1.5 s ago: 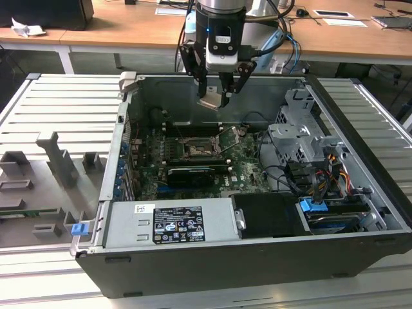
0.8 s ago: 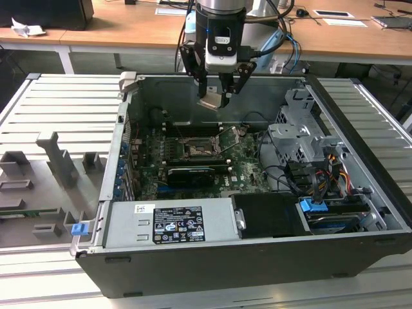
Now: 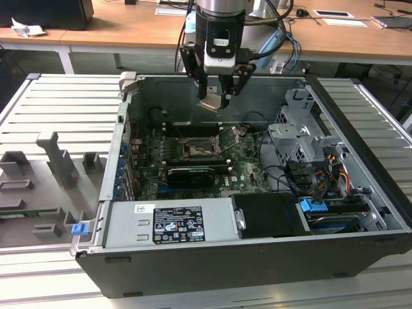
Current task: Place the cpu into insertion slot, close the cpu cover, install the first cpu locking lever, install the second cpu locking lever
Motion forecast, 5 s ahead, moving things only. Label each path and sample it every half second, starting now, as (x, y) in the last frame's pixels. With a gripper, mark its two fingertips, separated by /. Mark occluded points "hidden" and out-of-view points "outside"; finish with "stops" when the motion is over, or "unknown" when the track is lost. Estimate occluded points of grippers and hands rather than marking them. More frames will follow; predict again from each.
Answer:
gripper: (222, 109)/(204, 101) (222, 110)/(204, 101) (222, 110)/(204, 102) (222, 111)/(204, 102) (222, 112)/(205, 103) (222, 112)/(206, 103) (222, 114)/(206, 104) (222, 115)/(205, 106) (220, 117)/(204, 108) stops

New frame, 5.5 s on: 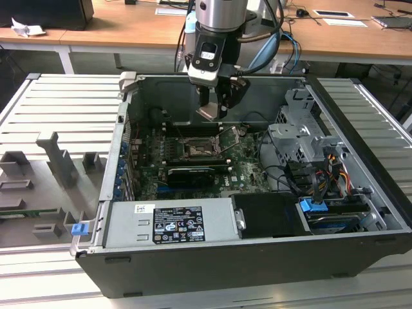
gripper: (220, 119)/(205, 109) (220, 120)/(206, 109) (220, 121)/(206, 110) (220, 122)/(206, 110) (220, 122)/(207, 111) (219, 123)/(208, 111) (219, 124)/(209, 111) (219, 126)/(209, 113) stops

